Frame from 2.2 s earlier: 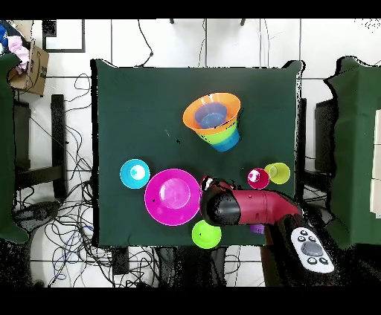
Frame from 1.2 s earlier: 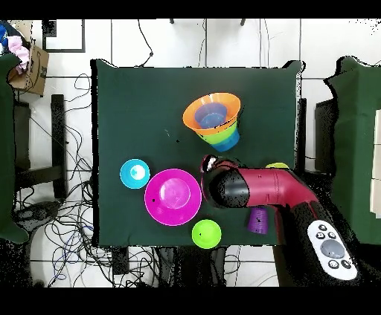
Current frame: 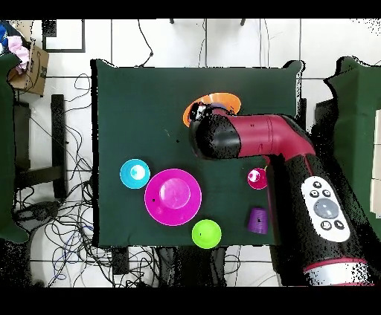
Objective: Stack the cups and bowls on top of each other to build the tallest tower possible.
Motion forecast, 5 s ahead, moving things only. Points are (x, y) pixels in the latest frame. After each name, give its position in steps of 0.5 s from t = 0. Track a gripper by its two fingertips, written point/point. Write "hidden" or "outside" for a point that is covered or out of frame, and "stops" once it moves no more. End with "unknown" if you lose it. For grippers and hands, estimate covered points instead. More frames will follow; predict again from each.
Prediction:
large orange bowl: (212, 115) (212, 115) (212, 115) (212, 115) (213, 115) (215, 115) (220, 120) (224, 145) (217, 156) (213, 155) (209, 153)
translucent blue cup: (211, 116) hidden hidden (211, 116) (211, 116) (215, 116) (220, 120) (220, 145) (211, 157) (206, 155) (204, 151)
medium green bowl: hidden (217, 128) (217, 128) (217, 128) (217, 128) (215, 129) (211, 128) (211, 121) (217, 106) (218, 99) (215, 101)
translucent blue cup: hidden (224, 139) (224, 139) (224, 139) (223, 140) (221, 142) (218, 154) (217, 184) (214, 195) stops
gripper: (205, 104)/(218, 107) (199, 83)/(212, 87) (200, 74)/(213, 78) (209, 82)/(220, 86) (216, 98)/(227, 102) (217, 115)/(227, 118) (213, 131)/(224, 133) (205, 147)/(216, 149) (196, 155)/(207, 156) (187, 147)/(198, 147) (188, 133)/(200, 133)

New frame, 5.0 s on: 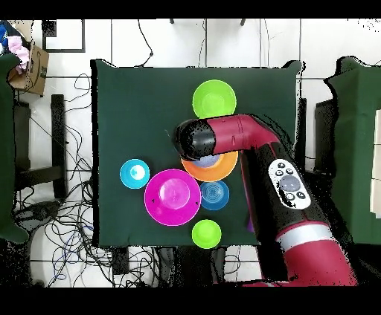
gripper: (188, 131)/(201, 132) (189, 115)/(203, 116) (173, 122)/(188, 123) (162, 139)/(176, 142) (167, 148)/(179, 151) (170, 157)/(182, 160) (165, 163)/(176, 167) (161, 170)/(172, 174) stops

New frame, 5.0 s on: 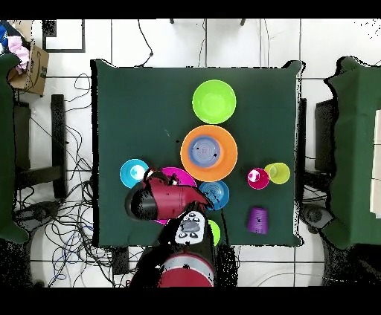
gripper: (163, 169)/(173, 173) (162, 174)/(173, 179) (161, 172)/(173, 177) (155, 173)/(166, 178) (154, 175)/(165, 180) (154, 176)/(165, 182) (146, 179)/(156, 185) (145, 180)/(155, 186) (151, 178)/(161, 184) (150, 176)/(160, 181) (149, 175)/(159, 180)

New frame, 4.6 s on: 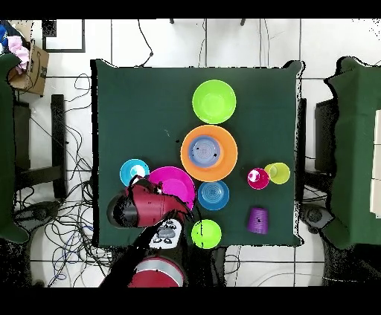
gripper: (150, 176)/(160, 181) (149, 175)/(159, 180) (145, 170)/(156, 175) (143, 169)/(154, 173) (142, 171)/(152, 176) (140, 176)/(151, 180) (139, 182)/(149, 186) (136, 184)/(146, 188) (131, 178)/(142, 183) (129, 177)/(141, 181) (131, 185)/(142, 188)

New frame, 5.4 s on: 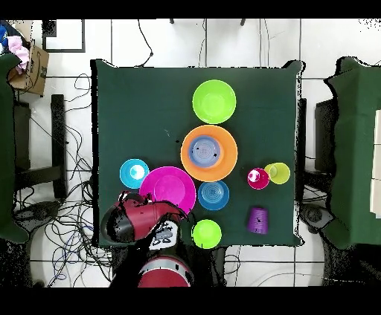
translucent blue cup: (214, 196) (214, 196) (214, 196) (216, 195) (220, 193) (224, 191) (227, 189) (227, 189) hidden hidden hidden
large pink bowl: (168, 194) (173, 198) (175, 205) (180, 211) (185, 212) (190, 210) (197, 205) (203, 193) (205, 174) (206, 155) (211, 142)
small green cup: (207, 234) (207, 234) (207, 234) (209, 235) (215, 237) (215, 237) hidden hidden hidden hidden hidden
gripper: (137, 190)/(148, 193) (146, 195)/(156, 197) (149, 204)/(159, 206) (159, 203)/(163, 204) (162, 204)/(165, 204) (165, 200)/(168, 200) (178, 187)/(178, 187) (179, 176)/(179, 176) (181, 157)/(181, 157) (186, 132)/(186, 132) (193, 121)/(193, 121)

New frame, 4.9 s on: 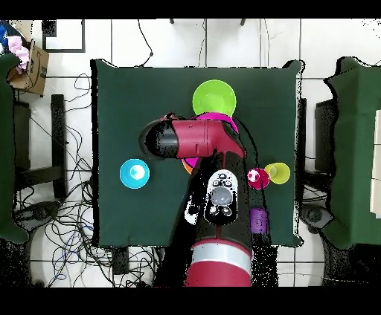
large pink bowl: (210, 141) (217, 143) (217, 143) (216, 144) (216, 146) (213, 147) (208, 150) (208, 151) (209, 153) (210, 152) (210, 147)
gripper: (192, 121)/(192, 121) (200, 123)/(200, 123) (200, 123)/(200, 123) (199, 124)/(199, 124) (198, 128)/(198, 128) (198, 128)/(198, 128) (192, 127)/(203, 132) (191, 131)/(202, 136) (188, 137)/(199, 142) (185, 135)/(197, 141) (181, 135)/(193, 141)

